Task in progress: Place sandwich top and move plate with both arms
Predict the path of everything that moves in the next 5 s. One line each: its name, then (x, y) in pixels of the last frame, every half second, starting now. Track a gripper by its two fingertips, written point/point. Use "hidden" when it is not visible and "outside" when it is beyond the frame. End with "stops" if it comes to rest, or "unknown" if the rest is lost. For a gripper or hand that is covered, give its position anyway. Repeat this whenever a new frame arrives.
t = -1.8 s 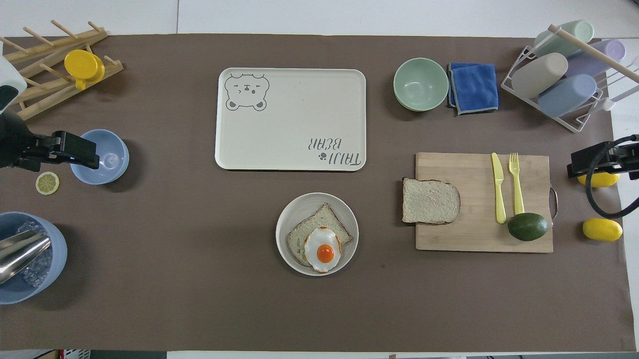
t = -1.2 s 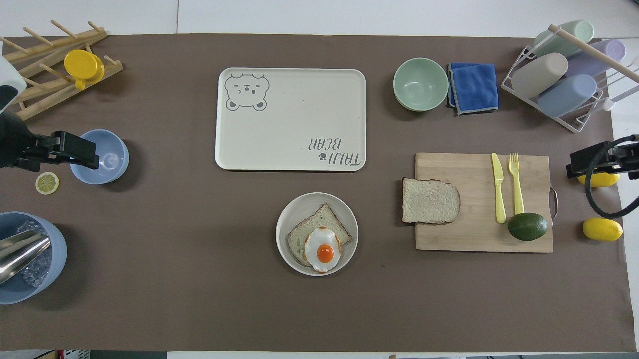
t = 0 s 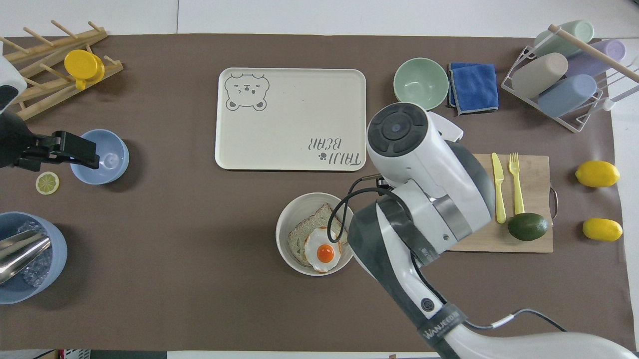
plain bread slice: hidden (430, 201) (430, 201) (433, 201) (432, 200) (395, 213) (342, 234) (329, 237) (325, 234) stops
robot's left gripper: (93, 161)/(37, 165) (93, 161)/(37, 165) (93, 161)/(37, 165) (93, 161)/(37, 165) (93, 161)/(37, 165) (92, 161)/(36, 165) (92, 161)/(36, 165) (92, 161)/(36, 165) (92, 162)/(36, 165) (89, 163)/(33, 167) (154, 190)/(104, 192)
robot's right gripper: (440, 185)/(397, 190) (420, 187)/(384, 191) (425, 200)/(393, 205) (429, 203)/(400, 208) (417, 205)/(411, 206) (386, 214)/(383, 215) (329, 244)/(326, 245) (312, 243)/(308, 244) (309, 244)/(293, 249) (369, 204)/(326, 211) (520, 188)/(463, 191)

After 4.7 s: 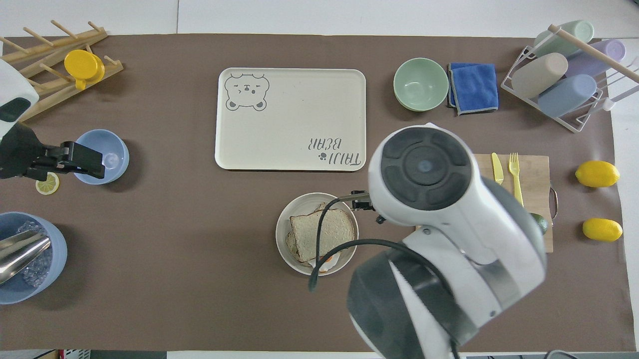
plain bread slice: (323, 233) (323, 233) (323, 233) (323, 233) (323, 233) (323, 233) (322, 233) (315, 219) (300, 176) (284, 110) (292, 101)
round white plate: (316, 234) (316, 234) (316, 234) (316, 234) (316, 234) (316, 234) (316, 234) (309, 221) (293, 181) (280, 117) (288, 107)
bread slice with egg topping: (318, 235) (318, 235) (318, 235) (318, 235) (318, 235) (318, 235) (317, 235) (310, 223) (293, 185) (277, 124) (287, 114)
fried egg: (323, 249) (323, 249) (323, 249) (323, 249) (323, 249) (323, 249) (321, 249) (315, 237) (300, 198) (288, 135) (296, 123)
robot's left gripper: (97, 170)/(42, 173) (187, 201)/(141, 201) (256, 214)/(218, 215) (282, 223)/(249, 224) (284, 229)/(256, 230) (285, 234)/(265, 234) (280, 233)/(278, 233) (274, 224)/(273, 224) (247, 181)/(245, 181) (232, 122)/(230, 122) (248, 111)/(247, 112)
robot's right gripper: (416, 199)/(367, 203) (550, 187)/(494, 188) (592, 185)/(536, 183) (612, 182)/(557, 184) (614, 177)/(559, 179) (625, 178)/(570, 177) (624, 172)/(568, 170) (631, 173)/(576, 171) stops

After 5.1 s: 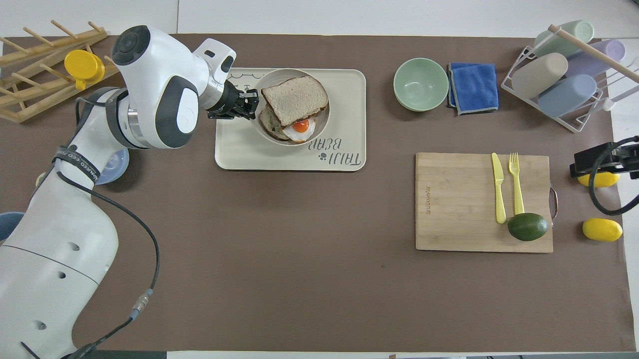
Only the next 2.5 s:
robot's left gripper: (252, 113)/(251, 114) (254, 121)/(251, 122) (242, 102)/(214, 111) (159, 98)/(117, 110) (107, 148)/(52, 160) (118, 173)/(64, 181)

